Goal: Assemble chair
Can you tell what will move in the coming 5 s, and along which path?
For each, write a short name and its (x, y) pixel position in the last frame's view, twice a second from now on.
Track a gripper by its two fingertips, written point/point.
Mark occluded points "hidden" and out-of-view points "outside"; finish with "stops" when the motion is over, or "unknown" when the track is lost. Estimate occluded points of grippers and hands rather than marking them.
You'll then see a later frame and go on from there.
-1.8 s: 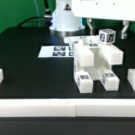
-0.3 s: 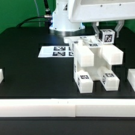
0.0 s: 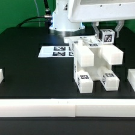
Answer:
white cube nut with markers: (108, 36) (107, 37) (108, 37) (108, 37) (110, 37) (112, 37) stops
white toy chair: (94, 62) (94, 62) (94, 62) (96, 62) (97, 62) (99, 62) stops
gripper: (102, 38)/(112, 37) (102, 37)/(113, 38) (103, 37)/(113, 38) (105, 37)/(114, 39) (108, 37)/(114, 39) (109, 36)/(115, 40) (105, 34)/(122, 39) (102, 35)/(125, 39) (101, 37)/(126, 38) (103, 38)/(123, 37) (107, 38)/(119, 37)

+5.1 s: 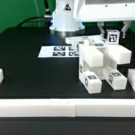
white cube nut with markers: (113, 37) (113, 37) (113, 37) (115, 37) (118, 37) stops
white toy chair: (99, 62) (100, 62) (101, 62) (103, 62) (105, 62) stops
gripper: (107, 38)/(119, 37) (108, 37)/(119, 38) (108, 37)/(119, 39) (111, 37)/(119, 39) (114, 36)/(119, 39) (110, 35)/(123, 40) (107, 35)/(129, 39) (104, 36)/(130, 38) (107, 36)/(128, 37) (112, 37)/(123, 37) (113, 36)/(124, 37)

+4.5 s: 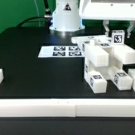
white cube nut with markers: (118, 37) (119, 37) (120, 37) (121, 37) (123, 37) stops
white toy chair: (105, 62) (106, 62) (107, 61) (108, 61) (109, 61) stops
gripper: (112, 37)/(123, 37) (113, 36)/(124, 37) (115, 36)/(124, 38) (118, 35)/(125, 38) (121, 35)/(125, 38) (117, 33)/(132, 39) (113, 34)/outside (112, 36)/outside (113, 37)/(134, 37) (118, 37)/(129, 37) (119, 36)/(130, 37)

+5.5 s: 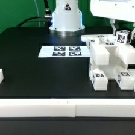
white cube nut with markers: (123, 37) (124, 37) (125, 37) (126, 37) stops
gripper: (120, 36)/(130, 38) (121, 35)/(129, 38) (124, 35)/(130, 38) (119, 34)/outside (115, 35)/outside (114, 37)/outside (116, 38)/outside (120, 37)/(131, 38) (121, 37)/(132, 38) (122, 36)/(132, 38) (119, 35)/outside

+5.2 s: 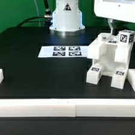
gripper: (117, 35)/outside (115, 36)/outside (115, 37)/outside (117, 39)/outside (121, 38)/(131, 37) (121, 38)/(131, 37) (121, 37)/(132, 38) (122, 37)/(133, 38) (115, 36)/outside (115, 36)/outside (114, 29)/outside

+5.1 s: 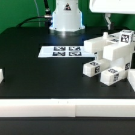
white cube nut with markers: (127, 37) (127, 37) (127, 37) (127, 37) (127, 37) (127, 37) (127, 38) (127, 38) (127, 39) (127, 40) (128, 41)
white toy chair: (113, 57) (113, 57) (113, 57) (113, 57) (113, 57) (113, 57) (114, 56) (115, 56) (115, 57) (115, 59) (116, 61)
gripper: (114, 29)/outside (113, 22)/outside (104, 24)/(126, 23) (98, 25)/(118, 25) (93, 31)/(113, 31) (92, 33)/(112, 34) (96, 35)/(117, 36) (96, 38)/(117, 37) (95, 38)/(116, 37) (90, 40)/(111, 39) (87, 42)/(109, 41)

